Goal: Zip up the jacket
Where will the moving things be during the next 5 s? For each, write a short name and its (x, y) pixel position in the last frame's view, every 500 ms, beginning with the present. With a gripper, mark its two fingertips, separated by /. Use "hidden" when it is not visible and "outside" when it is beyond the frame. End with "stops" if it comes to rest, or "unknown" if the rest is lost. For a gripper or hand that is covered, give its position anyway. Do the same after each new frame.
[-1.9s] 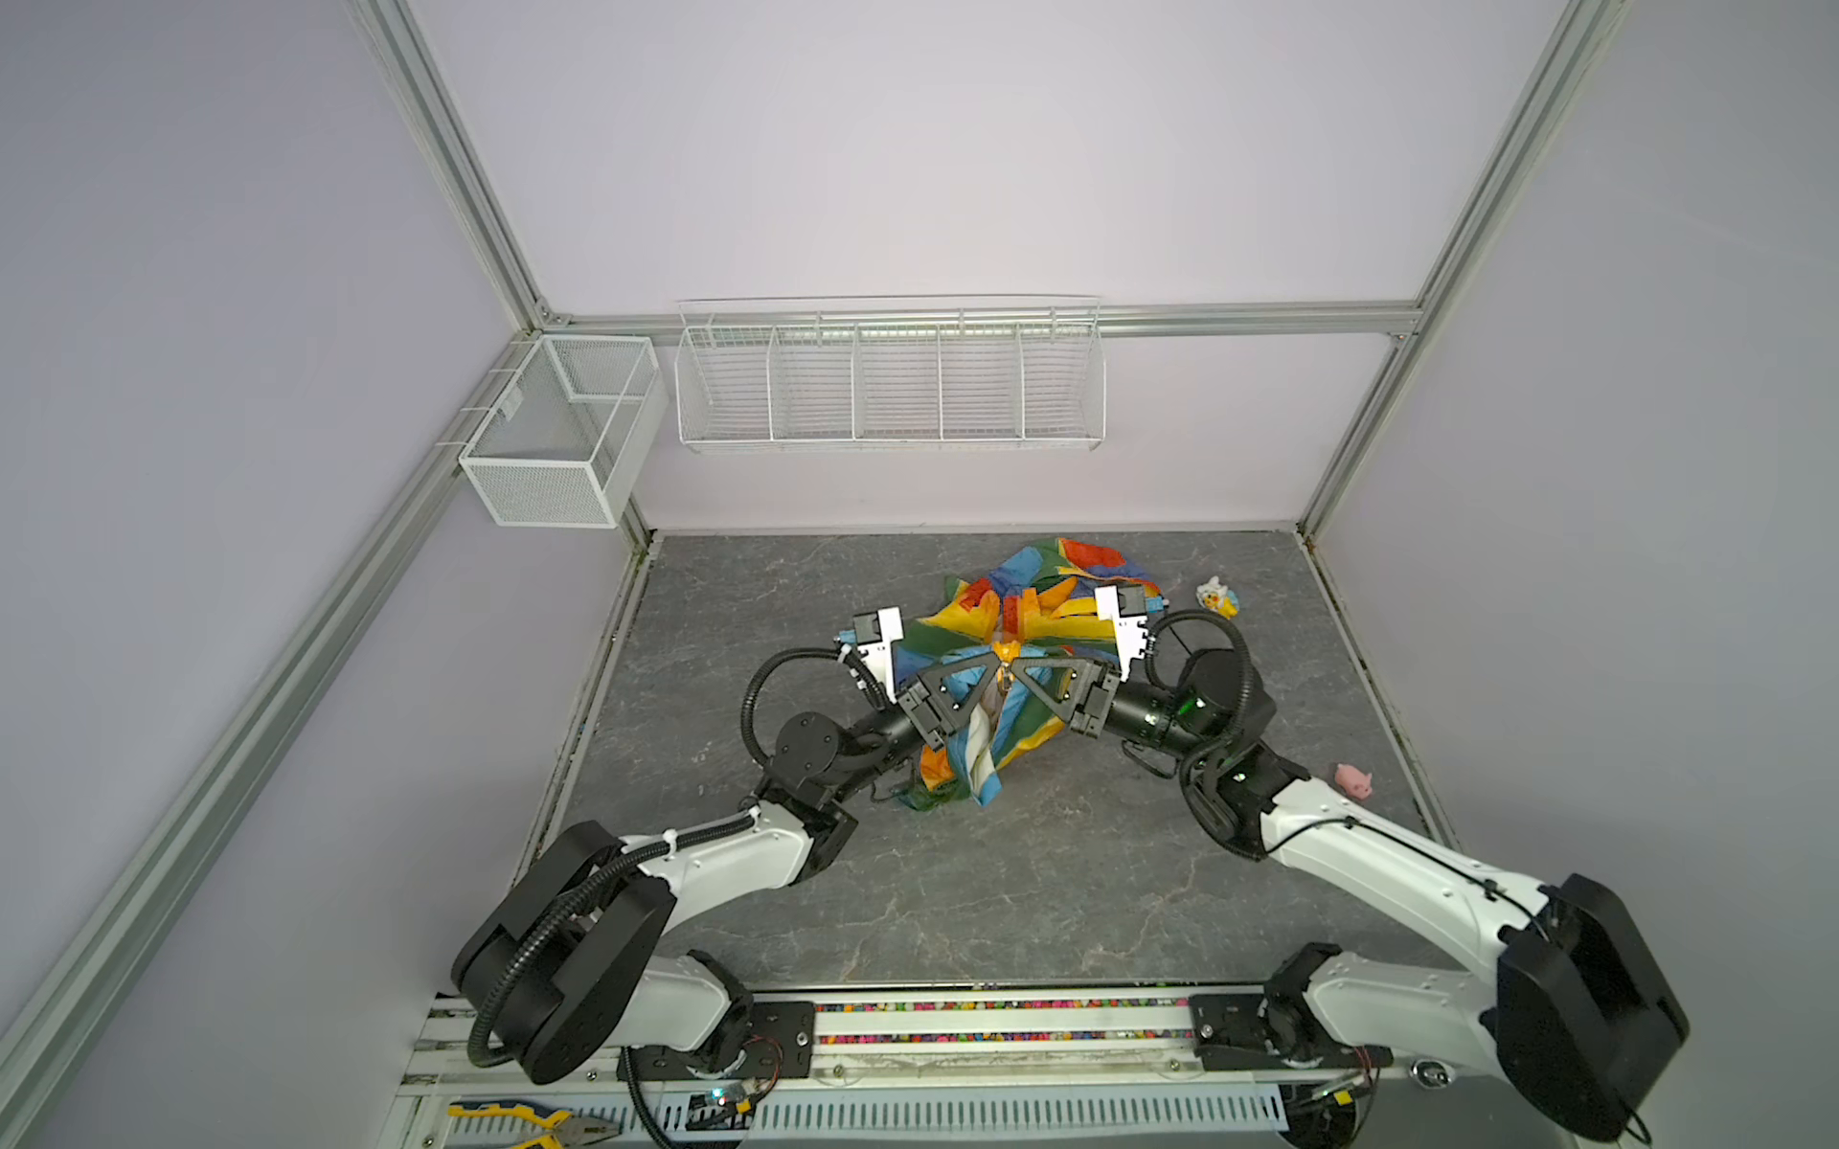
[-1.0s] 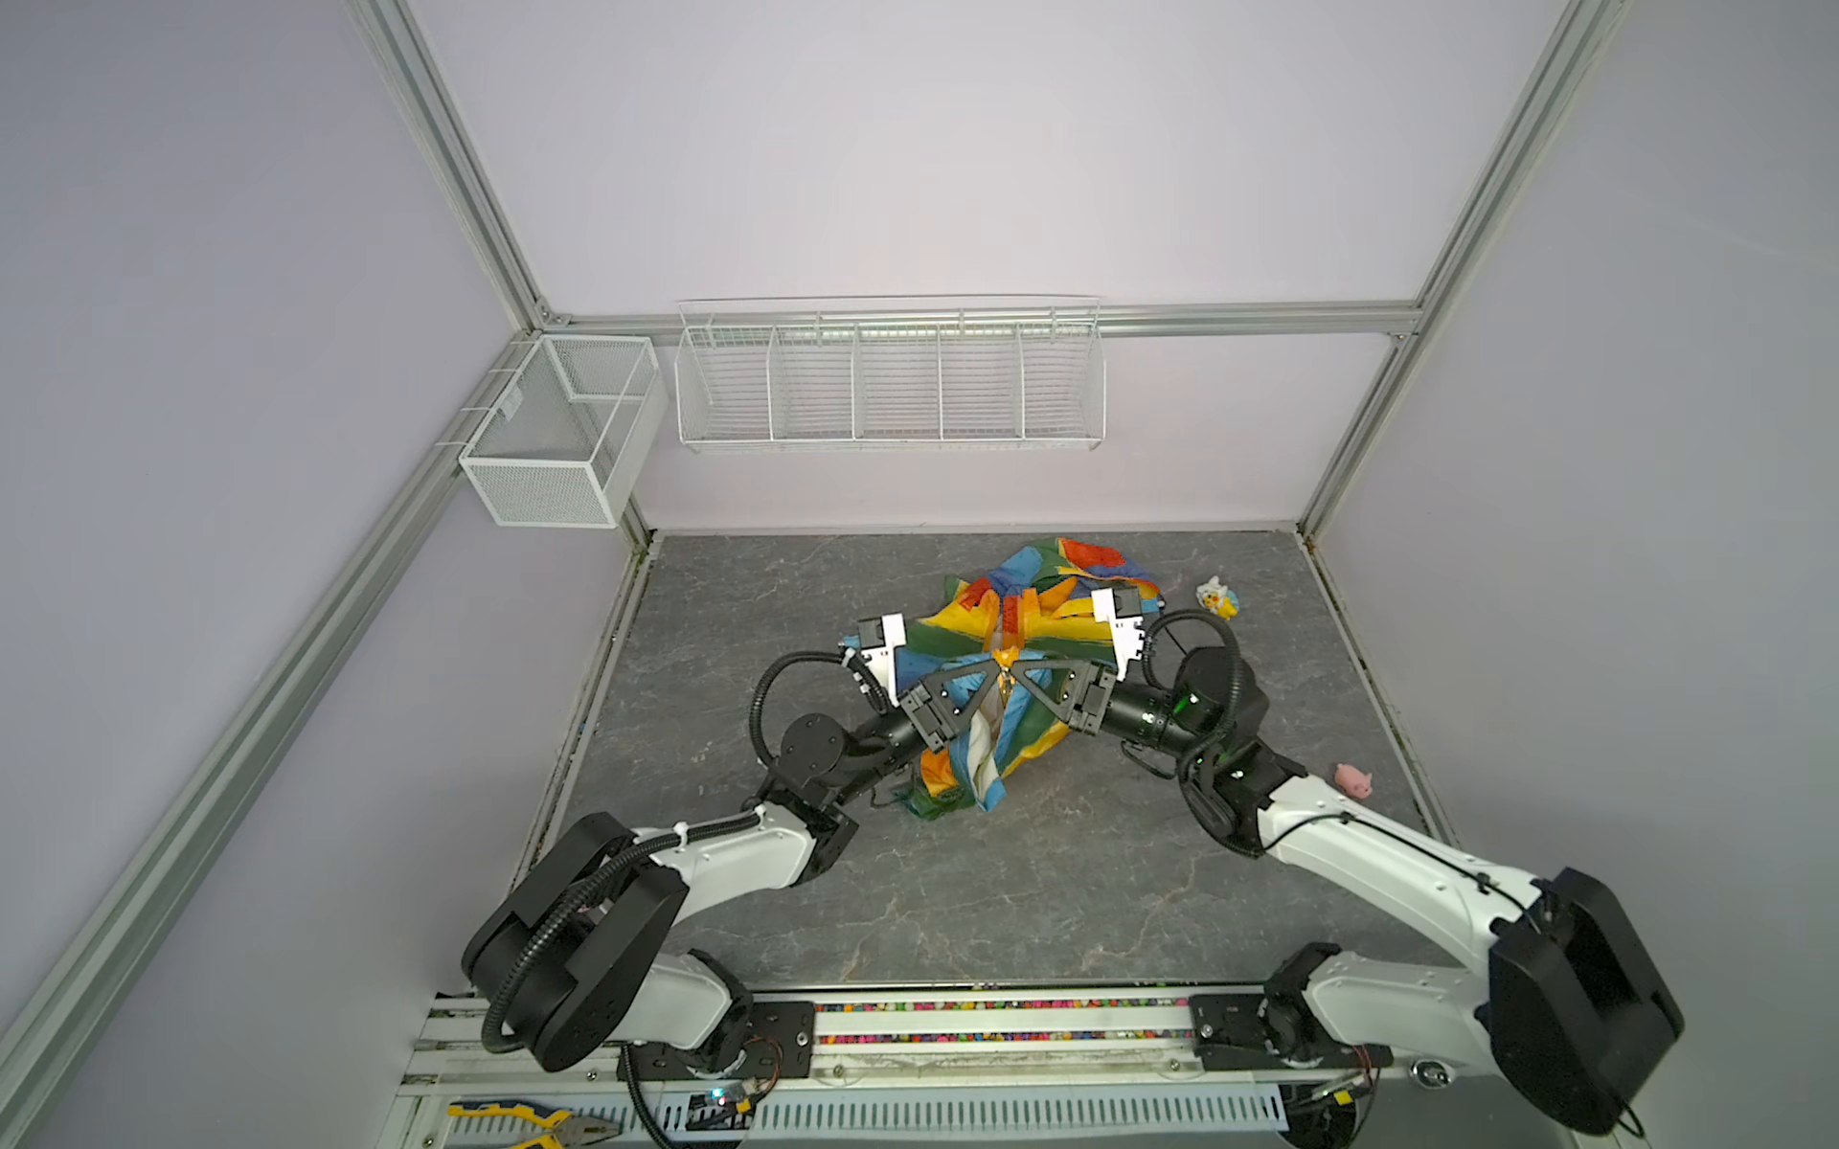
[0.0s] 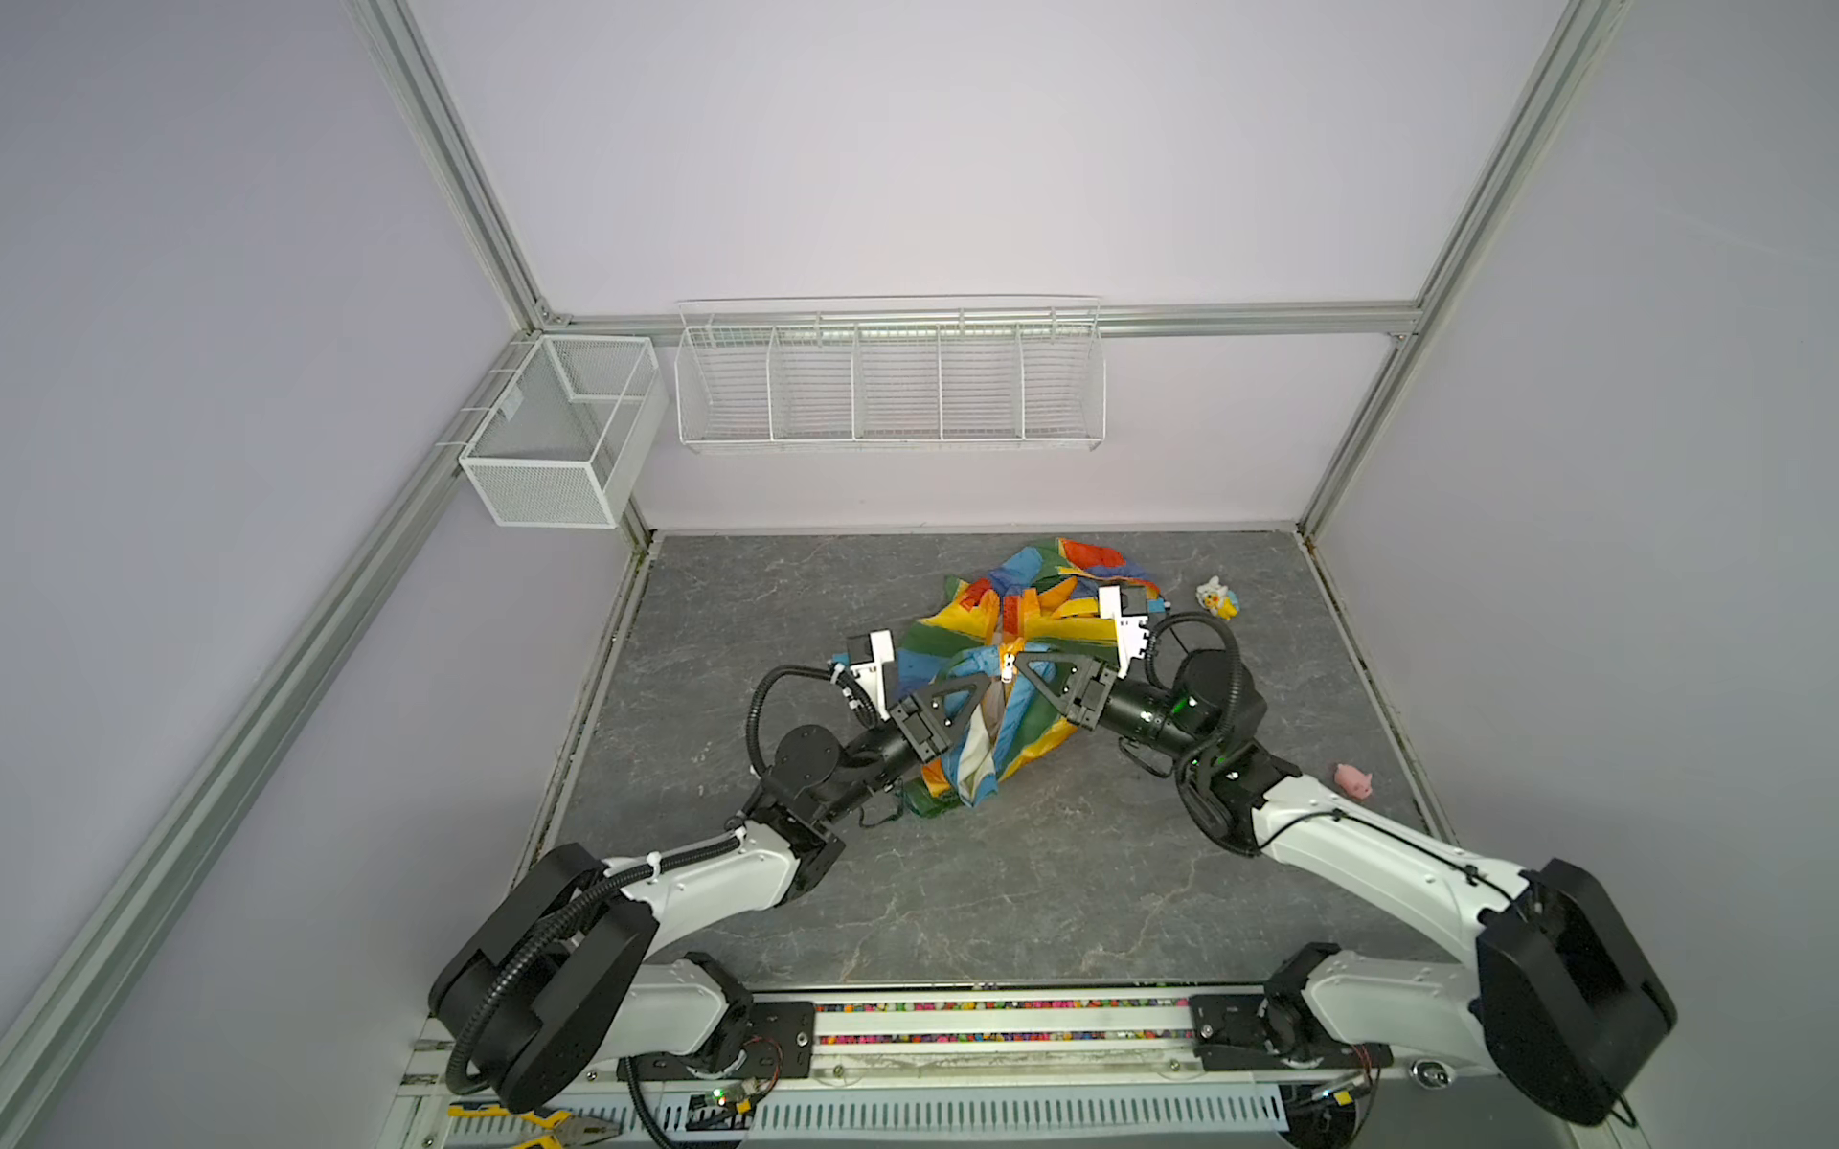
left gripper: (986, 675)/(991, 684) (986, 672)/(991, 681) (986, 669)/(991, 677) (986, 667)/(991, 675) (986, 668)/(991, 676) (986, 669)/(991, 678) (974, 696)/(980, 705) (970, 716)/(974, 725) (974, 730)/(974, 738) stops
right gripper: (1020, 655)/(1014, 664) (1017, 660)/(1011, 669) (1014, 665)/(1008, 674) (1011, 669)/(1005, 678) (1009, 669)/(1003, 678) (1006, 669)/(1000, 678) (1017, 698)/(1013, 712) (1019, 721)/(1016, 736) (987, 745)/(984, 757) stops

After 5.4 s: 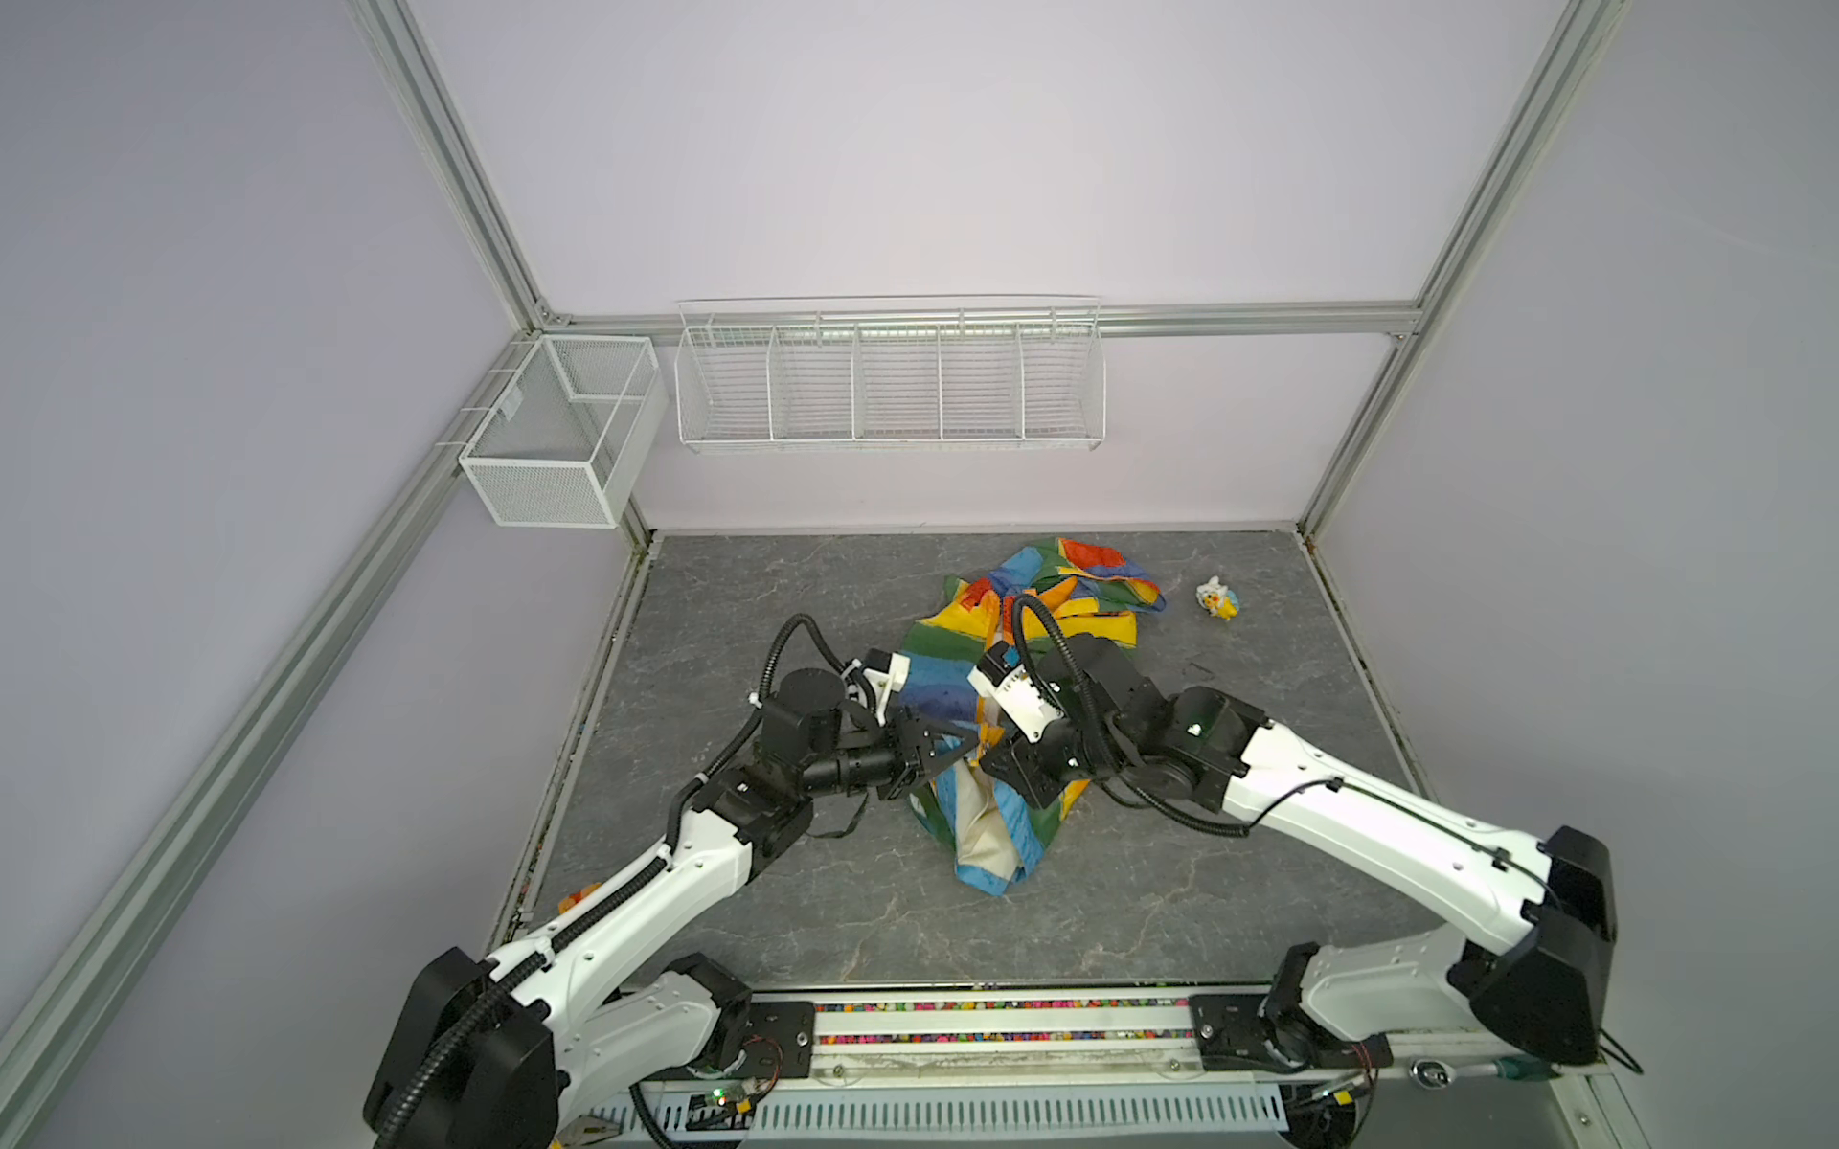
left gripper: (974, 732)/(974, 744) (974, 732)/(974, 744) (977, 735)/(977, 744) (975, 740)/(975, 748) (963, 749)/(964, 758) (940, 756)/(943, 765) (939, 754)/(942, 762) (941, 759)/(944, 767) (937, 767)/(940, 776) (911, 796)/(914, 804) (880, 806)/(883, 815)
right gripper: (986, 755)/(983, 767) (991, 753)/(988, 764) (994, 750)/(991, 761) (991, 750)/(988, 761) (981, 756)/(978, 767) (963, 766)/(961, 777) (953, 764)/(953, 776) (952, 764)/(952, 776) (954, 764)/(954, 776) (1006, 684)/(1009, 704) (1018, 593)/(1018, 627)

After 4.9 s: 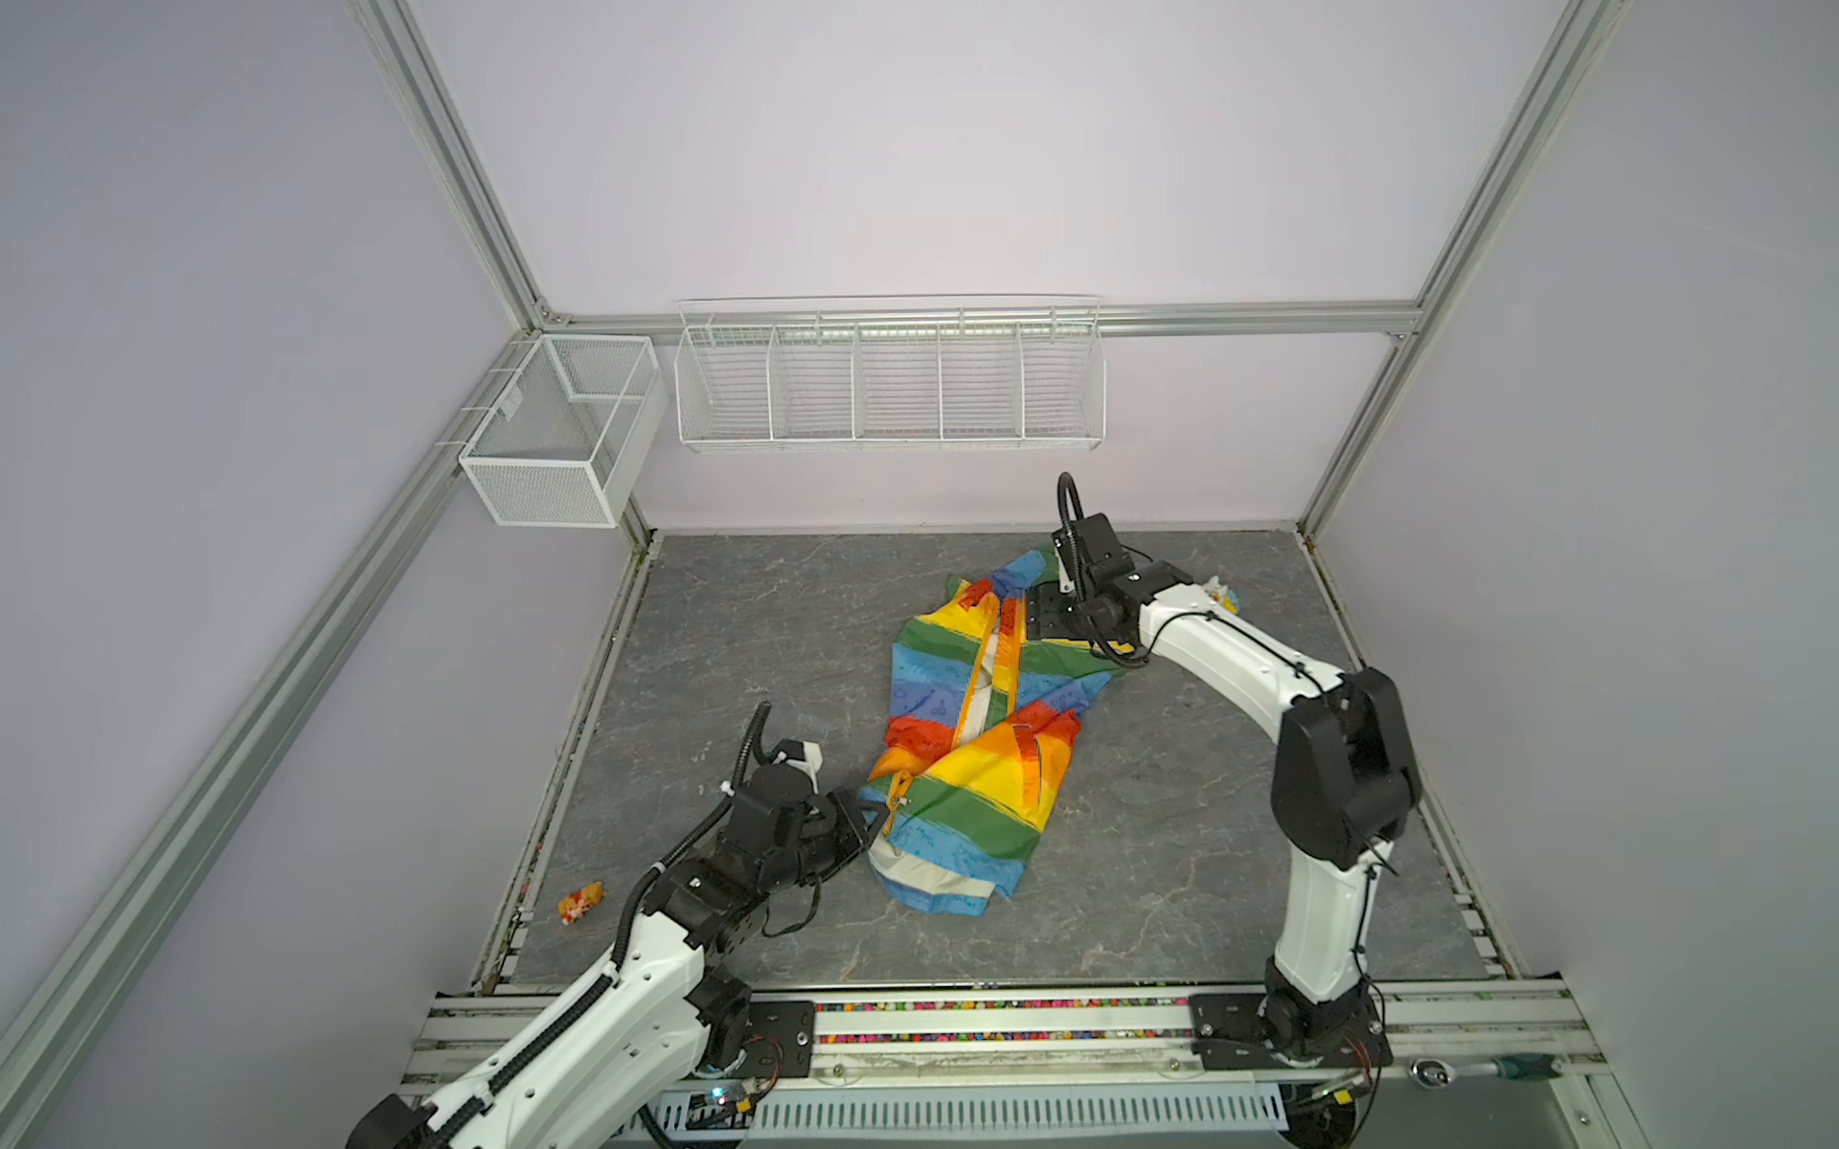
rainbow striped jacket: (994, 721) (988, 727) (988, 727) (999, 725) (1010, 724) (1045, 721) (1051, 721) stops
left gripper: (882, 807)/(885, 816) (874, 801)/(876, 810) (871, 801)/(874, 810) (848, 748)/(849, 758) (825, 694)/(825, 705) (848, 686)/(848, 697) (855, 698)/(855, 710) stops
right gripper: (1029, 597)/(1029, 632) (974, 577)/(977, 606) (980, 603)/(986, 620) (1043, 614)/(1049, 630) (1106, 625)/(1112, 639) (1156, 623)/(1162, 638) (1158, 616)/(1166, 633) (1143, 616)/(1151, 632) (1132, 614)/(1141, 629) (1139, 598)/(1147, 614) (1152, 581)/(1161, 596)

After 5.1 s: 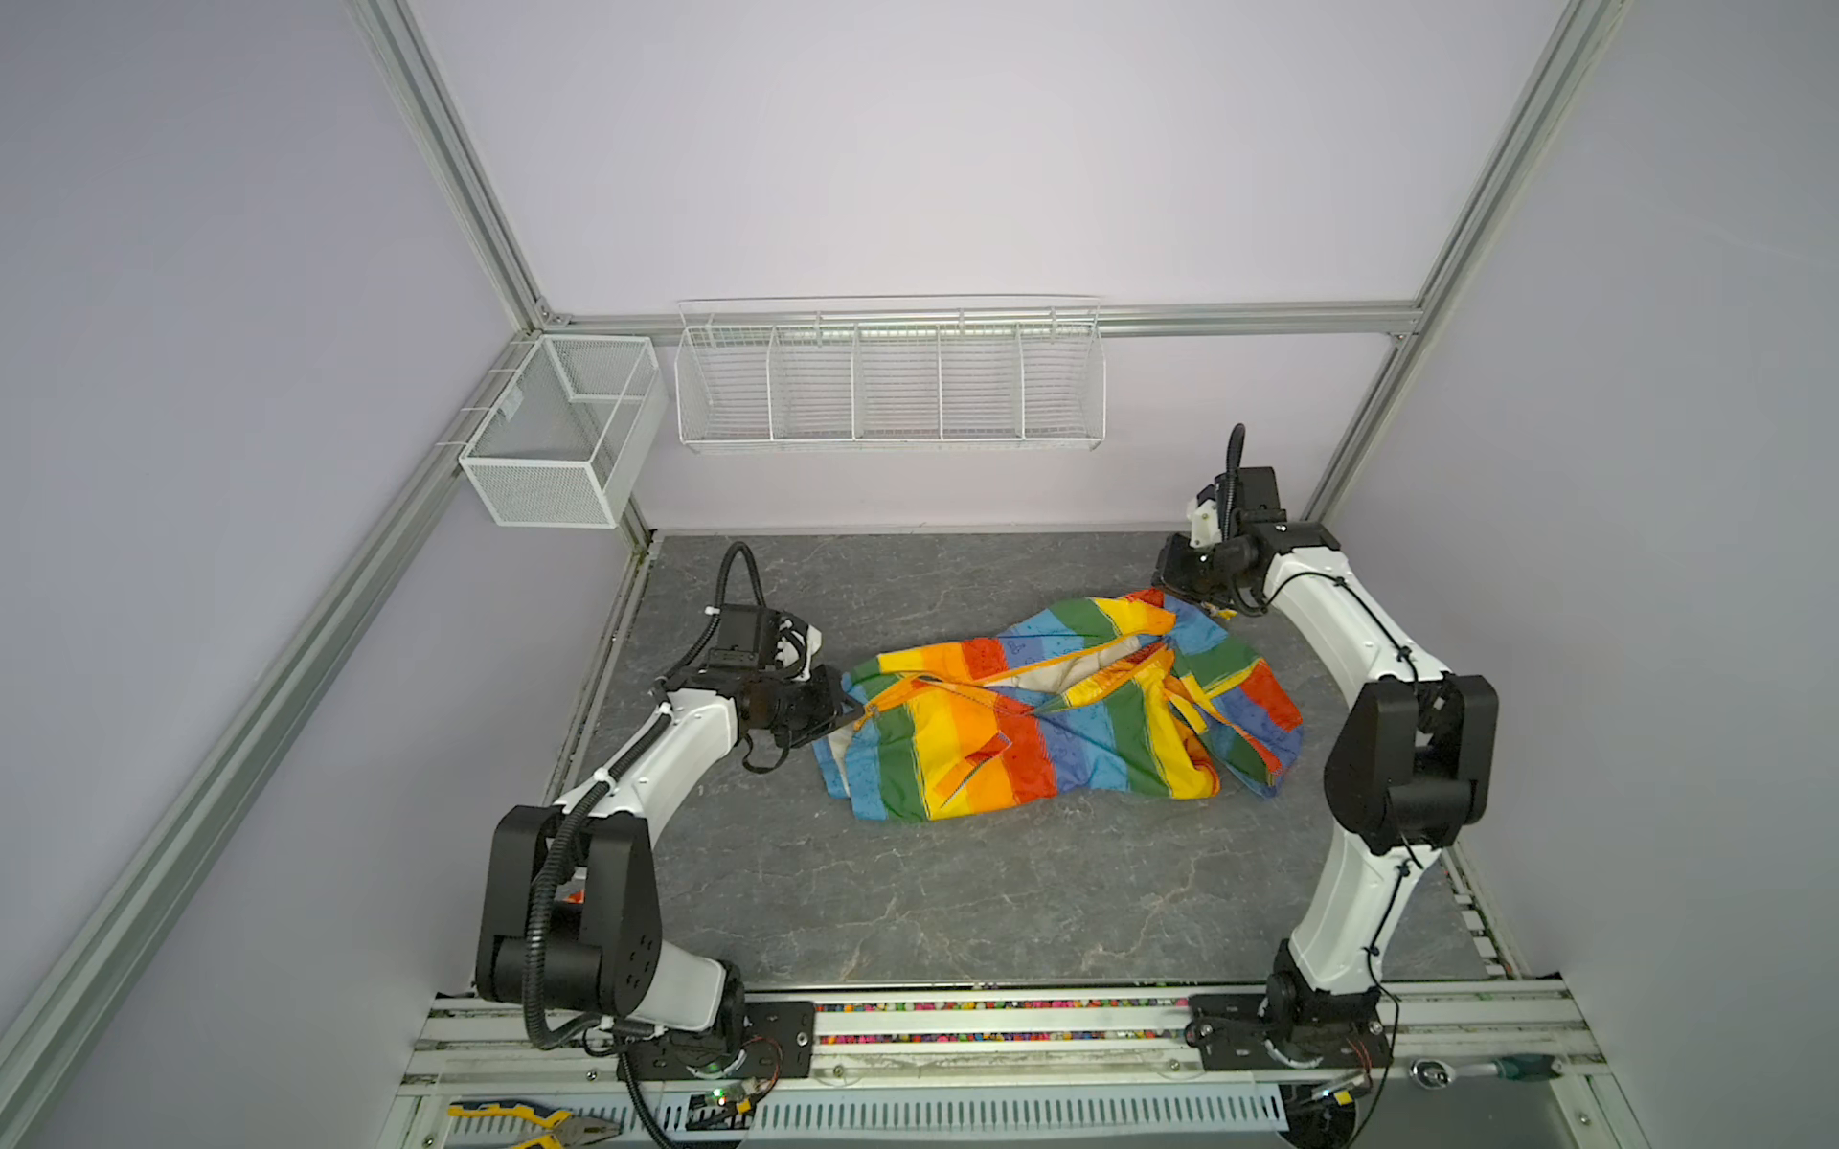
right gripper: (1155, 577)/(1164, 592) (1176, 583)/(1184, 596) (1189, 591)/(1198, 603) (1187, 603)/(1195, 616) (1173, 628)/(1183, 643) (1126, 649)/(1138, 667) (1030, 658)/(1043, 679) (917, 695)/(934, 718) (932, 688)/(948, 711) (948, 681)/(963, 704) (940, 668)/(955, 692)

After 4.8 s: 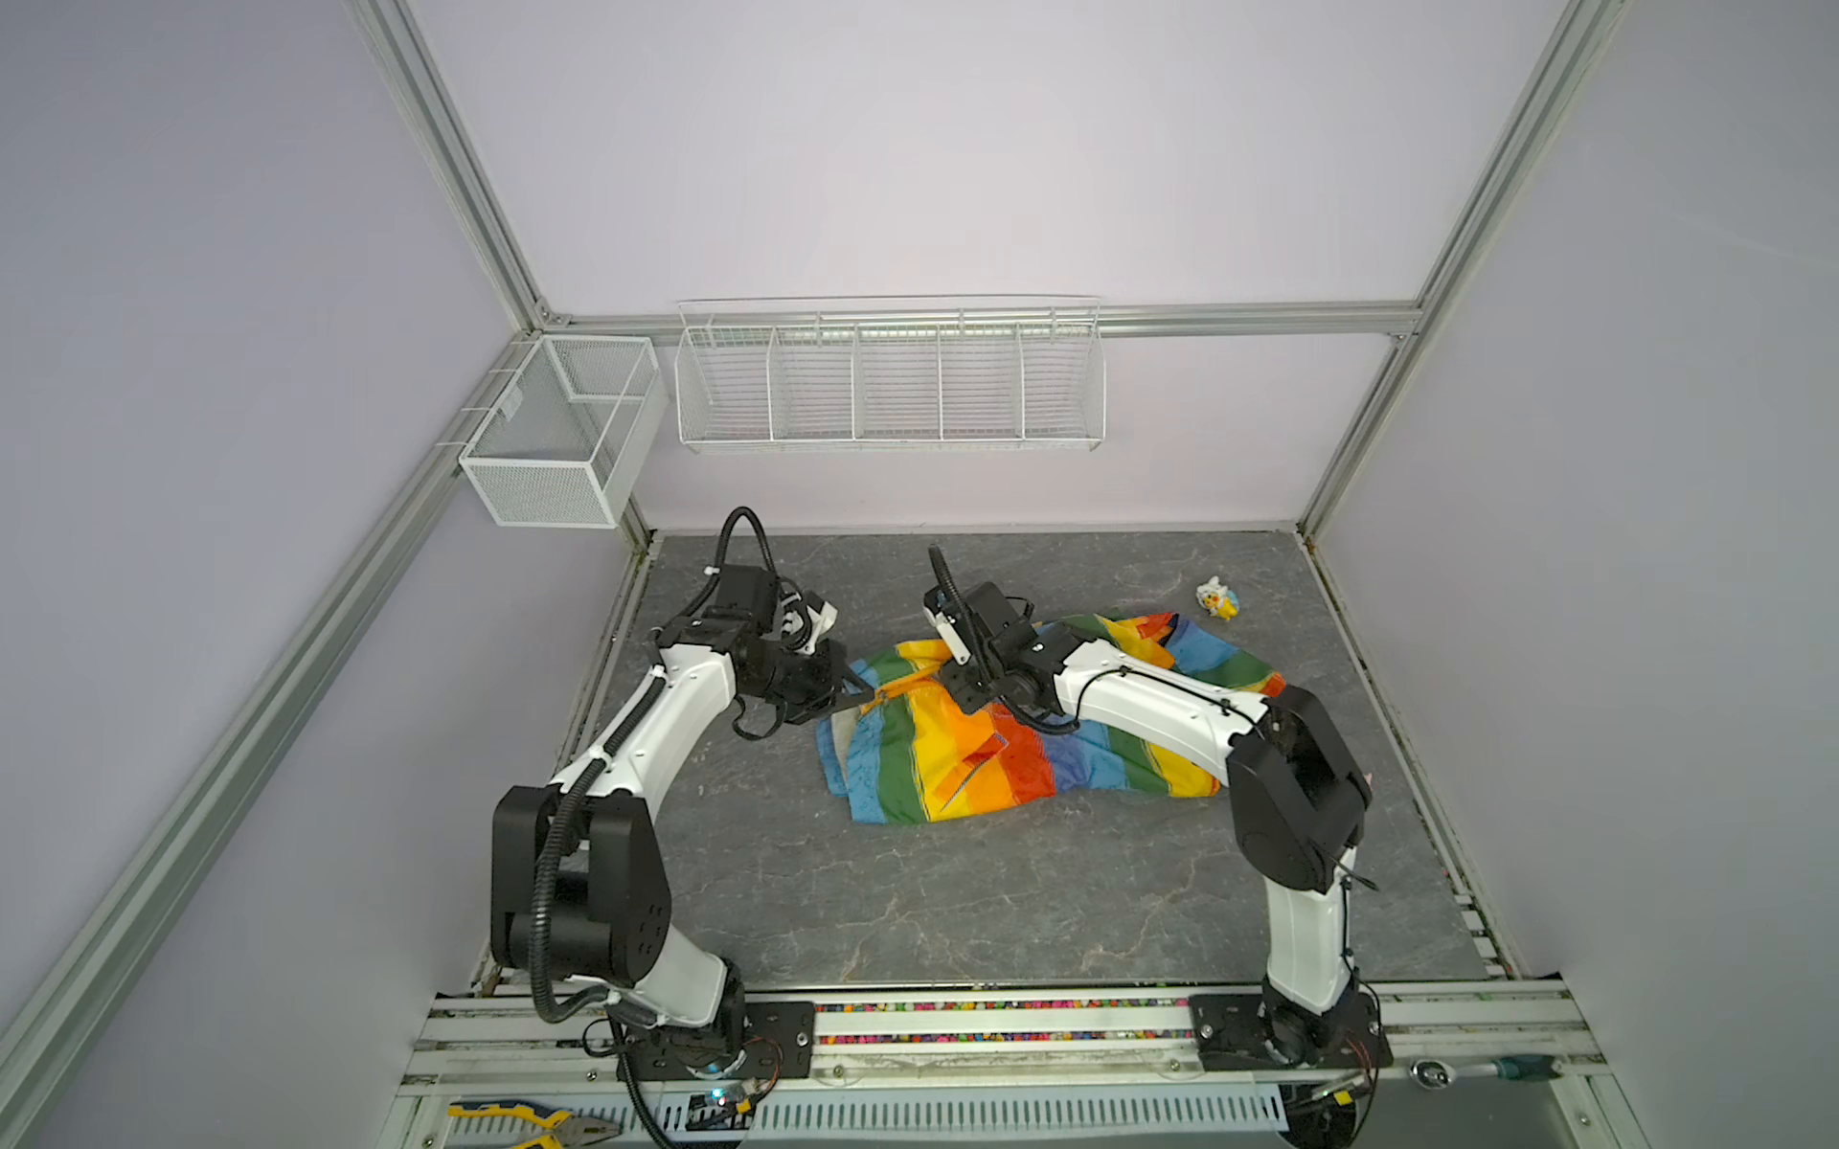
right gripper: (940, 675)/(954, 698) (942, 659)/(956, 684) (944, 649)/(958, 675) (947, 649)/(961, 675) (963, 647)/(977, 673) (1000, 642)/(1014, 668) (1086, 643)/(1098, 665) (1150, 647)/(1160, 664) (1144, 646)/(1154, 660) (1157, 644)/(1165, 659) (1168, 654)/(1177, 668)

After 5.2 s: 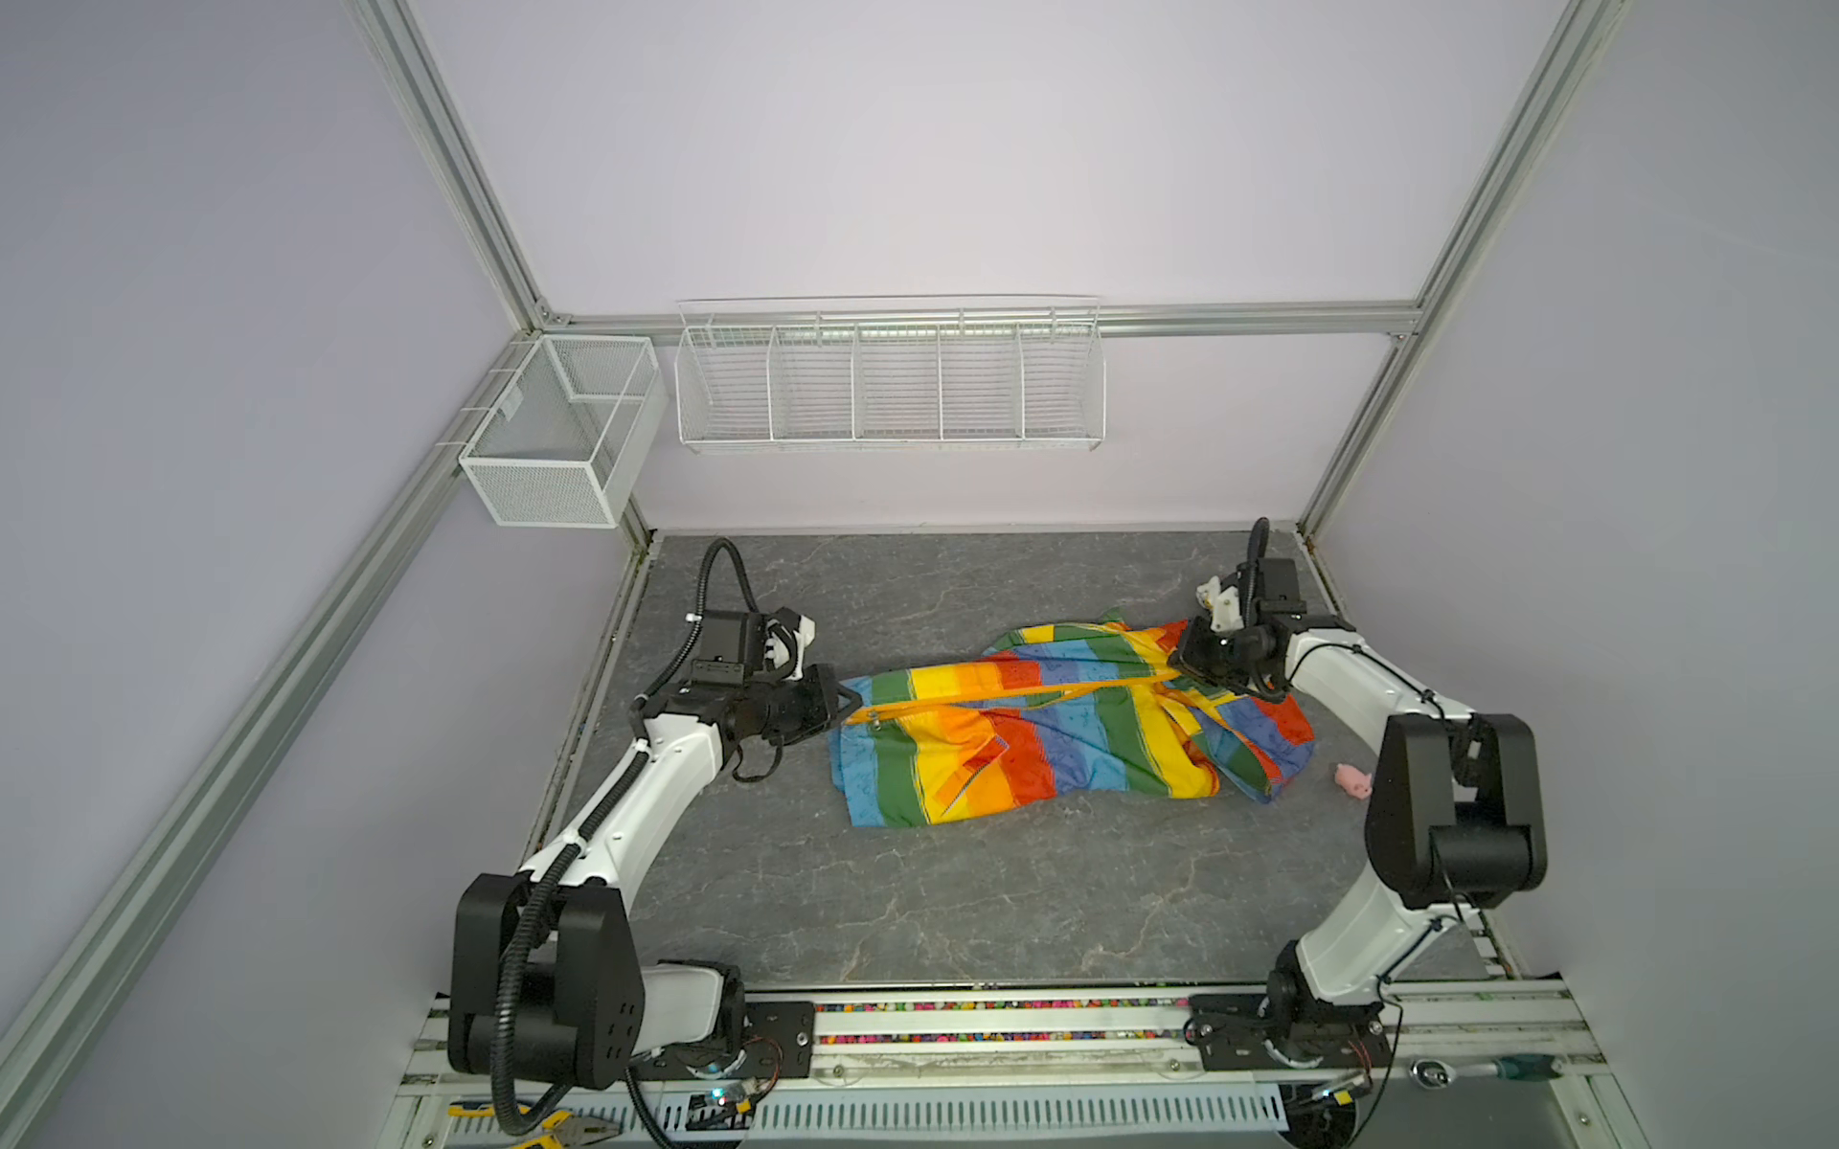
left gripper: (859, 695)/(856, 707) (859, 689)/(856, 701) (860, 702)/(854, 719) (861, 714)/(852, 736) (859, 722)/(848, 750) (859, 730)/(849, 762) (870, 741)/(860, 773) (871, 745)/(864, 772) (883, 727)/(876, 747) (906, 698)/(899, 711) (908, 698)/(902, 710)
right gripper: (1172, 658)/(1181, 672) (1158, 666)/(1167, 681) (1095, 671)/(1104, 687) (1032, 675)/(1041, 694) (983, 679)/(992, 699) (964, 683)/(976, 703) (963, 685)/(974, 705) (964, 683)/(974, 703) (959, 684)/(966, 701) (942, 693)/(947, 704) (934, 698)/(937, 710)

